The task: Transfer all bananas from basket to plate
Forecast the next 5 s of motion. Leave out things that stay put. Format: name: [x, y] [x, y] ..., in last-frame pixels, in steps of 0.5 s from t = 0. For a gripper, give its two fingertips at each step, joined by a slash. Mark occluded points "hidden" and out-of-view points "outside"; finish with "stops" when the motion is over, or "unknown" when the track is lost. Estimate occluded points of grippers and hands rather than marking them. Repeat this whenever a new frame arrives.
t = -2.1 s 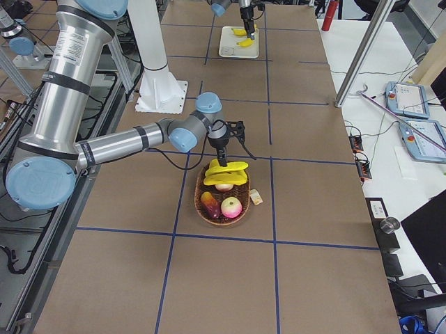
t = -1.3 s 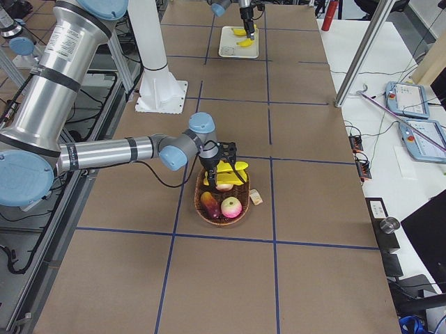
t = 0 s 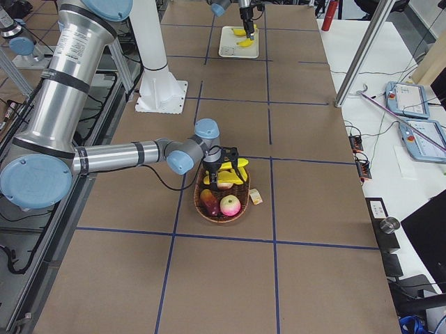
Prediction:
yellow banana: [224, 178] [226, 176] [227, 174] [237, 156] [248, 133] [260, 110] [258, 91] [251, 74] [248, 71] [245, 68] [244, 65]
robot's left gripper: [246, 39]/[250, 41] [246, 39]/[250, 42] [247, 40]/[250, 42] [246, 40]/[249, 42] [247, 42]/[249, 44] [247, 46]/[250, 46] [247, 50]/[250, 49] [246, 53]/[250, 51] [245, 58]/[249, 55] [244, 64]/[248, 61] [244, 66]/[249, 64]
robot's right gripper: [215, 174]/[215, 188] [215, 178]/[216, 186] [215, 175]/[215, 182] [222, 163]/[221, 171] [238, 140]/[238, 149] [249, 109]/[249, 117] [244, 87]/[244, 94] [237, 75]/[238, 82] [234, 70]/[235, 77] [232, 68]/[233, 75] [231, 65]/[232, 72]

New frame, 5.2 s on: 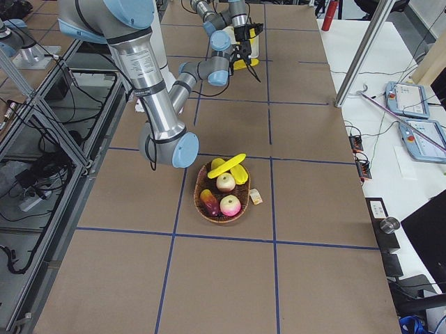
yellow banana: [244, 64] [244, 64] [243, 64] [245, 63] [249, 61] [252, 59] hidden hidden hidden hidden hidden
robot's left gripper: [244, 67]/[248, 65] [245, 68]/[248, 66] [245, 68]/[247, 67] [246, 68]/[247, 67] [246, 68]/[248, 67] [255, 62]/[257, 62] [253, 51]/[256, 52] [249, 43]/[252, 45] [245, 41]/[249, 43] [247, 44]/[250, 46] [252, 42]/[255, 44]
robot's right gripper: [231, 64]/[232, 71] [230, 64]/[231, 71] [231, 65]/[232, 72] [231, 62]/[233, 74] [230, 57]/[232, 74] [234, 65]/[236, 81] [246, 76]/[246, 93] [246, 91]/[247, 107] [244, 99]/[247, 114] stops

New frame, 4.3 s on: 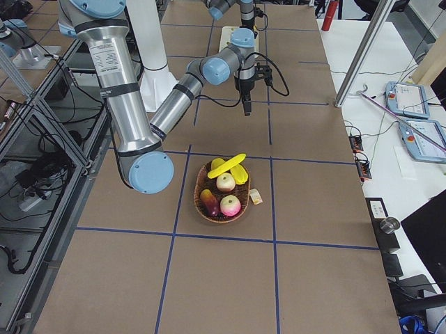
robot's left gripper: [245, 43]/[249, 45] [250, 42]/[254, 44] [253, 42]/[256, 44] [249, 39]/[257, 43] [248, 28]/[256, 33] [245, 23]/[251, 27] stops
robot's right gripper: [244, 100]/[247, 115] [244, 99]/[247, 114] [244, 99]/[247, 114] [244, 99]/[247, 114] [241, 106]/[244, 121] [230, 125]/[234, 140] [220, 144]/[226, 160] [216, 155]/[223, 173] [220, 157]/[227, 174] [220, 160]/[227, 176] [219, 161]/[225, 177]

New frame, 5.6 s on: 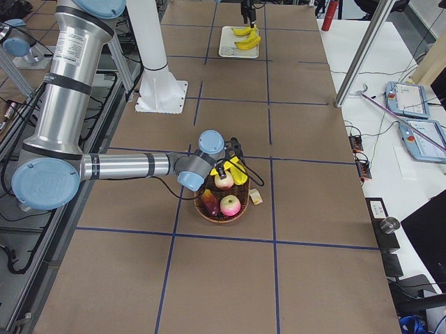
yellow banana: [226, 164] [226, 162] [232, 157] [239, 150] [250, 134] [257, 114] [256, 96] [255, 79] [253, 72] [251, 70] [249, 67]
robot's left gripper: [244, 25]/[250, 29] [244, 25]/[250, 29] [244, 25]/[250, 30] [244, 26]/[250, 30] [244, 30]/[250, 33] [245, 35]/[251, 37] [246, 39]/[254, 41] [252, 43]/[263, 43] [255, 52]/[267, 51] [253, 59]/[264, 59] [250, 64]/[261, 64]
robot's right gripper: [216, 159]/[222, 173] [216, 161]/[220, 170] [215, 159]/[218, 167] [222, 155]/[225, 164] [242, 133]/[245, 141] [254, 106]/[256, 114] [253, 87]/[254, 94] [245, 76]/[245, 83] [239, 71]/[240, 77] [238, 68]/[239, 75] [237, 67]/[238, 74]

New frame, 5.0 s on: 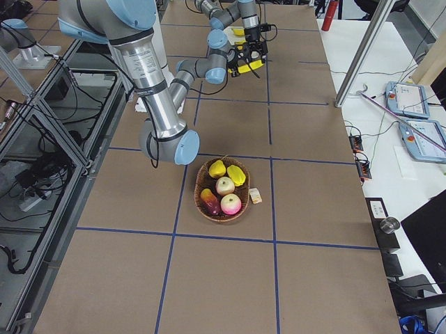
yellow banana: [249, 67] [249, 67] [249, 66] [249, 66] [249, 66] [250, 62] [250, 55] [251, 47] hidden hidden hidden
robot's left gripper: [250, 65]/[261, 64] [251, 67]/[260, 67] [251, 68]/[259, 68] [253, 69]/[257, 69] [253, 69]/[257, 69] [255, 67]/[259, 67] [260, 58]/[264, 59] [253, 47]/[255, 49] [246, 43]/[249, 45] [249, 47]/[252, 49] [248, 41]/[255, 46]
robot's right gripper: [237, 68]/[238, 74] [237, 68]/[238, 75] [237, 67]/[238, 74] [237, 67]/[238, 74] [236, 61]/[238, 76] [238, 61]/[239, 76] [241, 66]/[242, 82] [246, 81]/[248, 95] [246, 89]/[249, 103] stops

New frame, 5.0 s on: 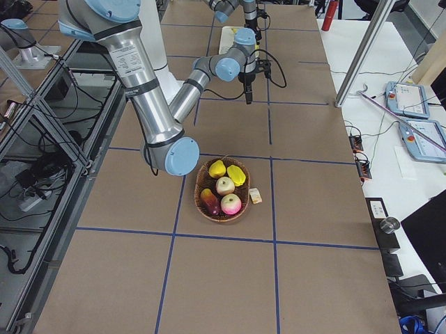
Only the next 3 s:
robot's left gripper: [248, 41]/[255, 46] [253, 25]/[259, 29] [253, 9]/[253, 16] outside/[248, 4] outside stops
robot's right gripper: [246, 90]/[249, 103] [249, 98]/[252, 112] [250, 124]/[257, 139] [246, 155]/[257, 173] [235, 192]/[245, 213] [224, 215]/[229, 239] [223, 215]/[228, 240]

